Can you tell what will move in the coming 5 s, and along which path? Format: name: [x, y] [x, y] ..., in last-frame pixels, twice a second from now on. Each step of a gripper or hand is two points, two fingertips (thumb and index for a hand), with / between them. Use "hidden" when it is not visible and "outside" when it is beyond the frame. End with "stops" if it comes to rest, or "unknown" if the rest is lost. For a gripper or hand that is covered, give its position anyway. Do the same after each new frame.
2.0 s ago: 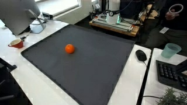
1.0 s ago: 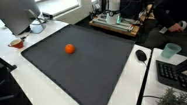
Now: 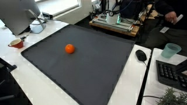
human hand: [177, 17]/[174, 24] [176, 19]/[174, 26] [179, 19]/[179, 25] [173, 24]/[174, 30] [162, 32]/[162, 38] [174, 21]/[170, 27] [170, 23]/[169, 30] [166, 25]/[163, 32] [167, 28]/[164, 35] [168, 28]/[166, 35] [169, 28]/[167, 34]
gripper: [100, 5]/[111, 10] [103, 18]/[112, 19] [103, 18]/[112, 18] [101, 24]/[107, 23] [86, 25]/[90, 24] [80, 28]/[85, 27] [84, 38]/[86, 33] [82, 44]/[84, 37] [80, 45]/[82, 38] [75, 48]/[78, 41] [74, 48]/[78, 41]

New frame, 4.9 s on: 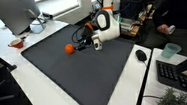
orange fruit: [70, 49] [70, 49] [70, 49] [70, 49] [69, 49] [67, 48] [66, 48] [66, 49] stops
human hand: [169, 28]/[167, 34] [168, 29]/[167, 36] [166, 31]/[165, 38] [165, 32]/[163, 39] [164, 32]/[163, 39] [165, 32]/[163, 39] [165, 32]/[163, 39] [162, 34]/[159, 41] [159, 36]/[156, 43] stops
gripper: [74, 48]/[78, 41] [75, 49]/[78, 42] [73, 49]/[76, 42] [72, 50]/[75, 43] [71, 51]/[74, 44] [70, 50]/[72, 46] [70, 50]/[73, 45] [69, 51]/[73, 44] [64, 50]/[70, 44] [65, 52]/[70, 45] [63, 52]/[69, 45]

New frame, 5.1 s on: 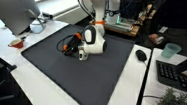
human hand: [158, 37]/[155, 43] [161, 35]/[157, 41] [162, 34]/[158, 40] [162, 33]/[158, 39] [162, 31]/[159, 38] [164, 29]/[161, 36] [166, 27]/[162, 34] [171, 25]/[168, 31] [171, 25]/[168, 30] [169, 27]/[166, 32] [168, 29]/[164, 34]

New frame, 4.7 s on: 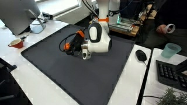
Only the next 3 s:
orange fruit: [68, 47] [69, 49] [69, 50] stops
human hand: [168, 28]/[165, 33] [167, 29]/[164, 34] [168, 27]/[164, 33] [174, 15]/[170, 21] [179, 5]/[174, 11] outside outside
gripper: [64, 50]/[68, 44] [64, 52]/[69, 45] [64, 53]/[69, 45] [65, 53]/[70, 45] [66, 47]/[72, 40] [82, 41]/[85, 35] [104, 31]/[102, 29]

